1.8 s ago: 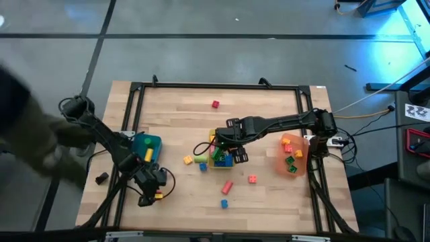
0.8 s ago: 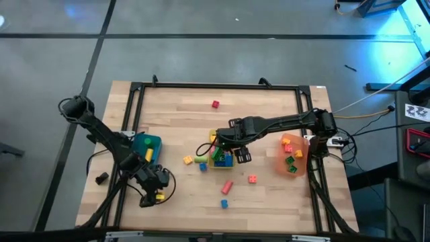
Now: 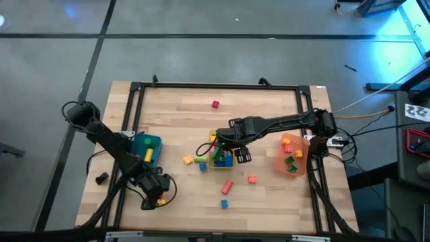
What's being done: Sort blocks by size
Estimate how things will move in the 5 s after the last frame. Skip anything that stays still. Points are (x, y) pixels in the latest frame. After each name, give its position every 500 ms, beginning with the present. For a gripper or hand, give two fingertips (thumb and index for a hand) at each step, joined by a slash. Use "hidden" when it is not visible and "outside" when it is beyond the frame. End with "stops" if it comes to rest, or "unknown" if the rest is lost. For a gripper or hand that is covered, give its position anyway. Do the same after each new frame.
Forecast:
small red block: (160, 196) (160, 196) (171, 185) (187, 170) (204, 154) (208, 150) stops
robot's left gripper: (162, 190)/(159, 201) (161, 193)/(160, 199) (172, 187)/(172, 192) (201, 149)/(202, 154) (208, 150)/(207, 154) (210, 147)/(209, 151) stops
robot's right gripper: (237, 149)/(235, 138) (242, 142)/(241, 130) (241, 126)/(241, 114) (233, 126)/(231, 114) (223, 142)/(218, 130) (217, 153)/(210, 144) (214, 156)/(207, 147) (210, 156)/(203, 147) (209, 152)/(204, 145) (210, 154)/(205, 148) (208, 153)/(206, 150)

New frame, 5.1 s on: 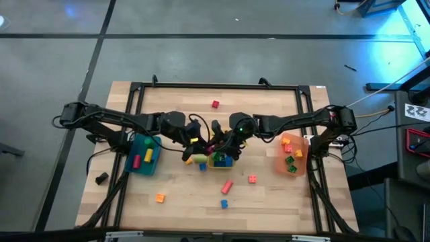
small red block: (210, 149) (213, 147) hidden hidden hidden hidden hidden (292, 153) stops
blue square brick: (203, 167) (203, 167) (203, 167) (203, 167) (203, 167) (203, 167) (203, 167) (203, 167) (203, 167) (206, 169) (208, 178)
robot's left gripper: (211, 146)/(210, 150) (210, 135)/(211, 144) (206, 137)/(206, 147) (206, 137)/(206, 148) (205, 138)/(205, 148) (189, 154)/(188, 163) (188, 156)/(188, 165) (188, 155)/(190, 163) (187, 157)/(189, 164) (202, 163)/(203, 167) (216, 154)/(215, 158)
robot's right gripper: (208, 153)/(206, 150) (218, 142)/(216, 138) (260, 132)/(260, 128) (291, 149)/(291, 145) (298, 152)/(298, 146) (298, 153)/(298, 145) (282, 141)/(283, 133) (273, 138)/(274, 129) (261, 140)/(261, 131) (247, 145)/(245, 136) (230, 155)/(226, 148)

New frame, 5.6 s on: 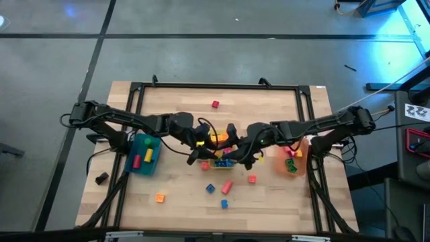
yellow-orange square brick: (218, 154) (219, 154) (220, 155) hidden hidden hidden hidden hidden (298, 147) stops
robot's left gripper: (219, 152)/(218, 157) (221, 150)/(219, 156) (221, 151)/(219, 157) (222, 147)/(221, 153) (215, 147)/(214, 154) (213, 143)/(213, 149) (213, 132)/(214, 138) (212, 130)/(214, 136) (211, 122)/(212, 129) (207, 128)/(208, 135) (207, 129)/(208, 135)
robot's right gripper: (221, 157)/(217, 150) (220, 158)/(216, 150) (218, 158)/(214, 153) (220, 157)/(217, 153) (237, 142)/(235, 138) (281, 138)/(282, 133) (294, 147)/(295, 142) (294, 148)/(294, 140) (276, 133)/(277, 124) (223, 104)/(226, 95) (214, 109)/(216, 102)

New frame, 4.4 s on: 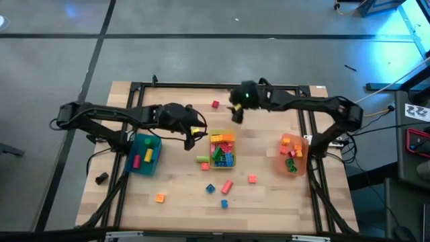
short red cylinder: (216, 104) (216, 104) (216, 104) (216, 104) (216, 104) (221, 106) (222, 105) (223, 105) (224, 108) (225, 109) hidden
human hand: outside (234, 241)/(237, 237) (230, 238)/(234, 229) (230, 236)/(235, 228) (230, 237)/(234, 230) (234, 241)/(240, 237) (234, 239)/(239, 230) (230, 233)/(235, 224) (228, 230)/(233, 219) (232, 232)/(236, 222) (239, 238)/(243, 229)
robot's left gripper: (207, 126)/(208, 133) (207, 129)/(208, 135) (207, 129)/(208, 135) (207, 129)/(208, 135) (207, 129)/(208, 135) (204, 129)/(205, 135) (200, 129)/(200, 136) stops
robot's right gripper: (228, 108)/(230, 99) (215, 109)/(217, 101) (214, 107)/(217, 99) (215, 108)/(217, 101) (215, 106)/(216, 102) (223, 106)/(224, 103) (221, 101)/(222, 98) (222, 110)/(221, 101) (223, 111)/(221, 102) (225, 111)/(223, 105) (232, 107)/(231, 102)

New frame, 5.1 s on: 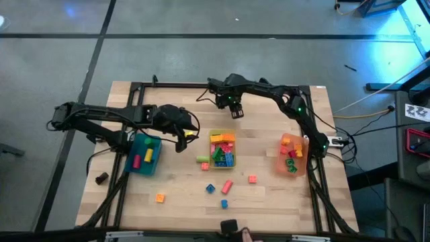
robot's left gripper: (198, 130)/(198, 137) (197, 130)/(198, 137) (197, 134)/(197, 141) (205, 144)/(205, 151) (203, 154)/(203, 160) (200, 156)/(199, 162) (200, 157)/(200, 161) (196, 152)/(196, 156) (153, 150)/(156, 154) (140, 151)/(144, 155) (142, 154)/(149, 158)
robot's right gripper: (236, 108)/(235, 103) (243, 123)/(242, 118) (272, 136)/(273, 130) (292, 155)/(294, 148) (292, 157)/(294, 148) (289, 156)/(291, 146) (258, 165)/(257, 155) (246, 174)/(241, 165) (240, 179)/(234, 171) (239, 181)/(232, 174) (234, 184)/(228, 178)

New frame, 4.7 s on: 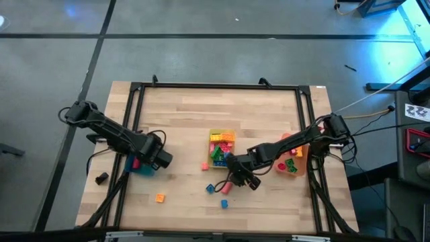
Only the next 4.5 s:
long pink cylinder: (227, 187) (227, 187) (227, 187) (227, 188) (222, 183) (212, 164) (209, 158) (207, 156) stops
robot's left gripper: (139, 151)/(144, 156) (145, 155)/(152, 160) (150, 157)/(156, 162) (149, 161)/(156, 165) (158, 163)/(163, 169) (192, 159)/(196, 166) (203, 147)/(207, 153) (205, 149)/(209, 156) stops
robot's right gripper: (236, 182)/(229, 175) (234, 188)/(227, 181) (231, 187)/(225, 180) (230, 185)/(226, 181) (228, 183)/(224, 179) (217, 159)/(214, 154) (213, 156)/(210, 151) (212, 152)/(210, 148) stops

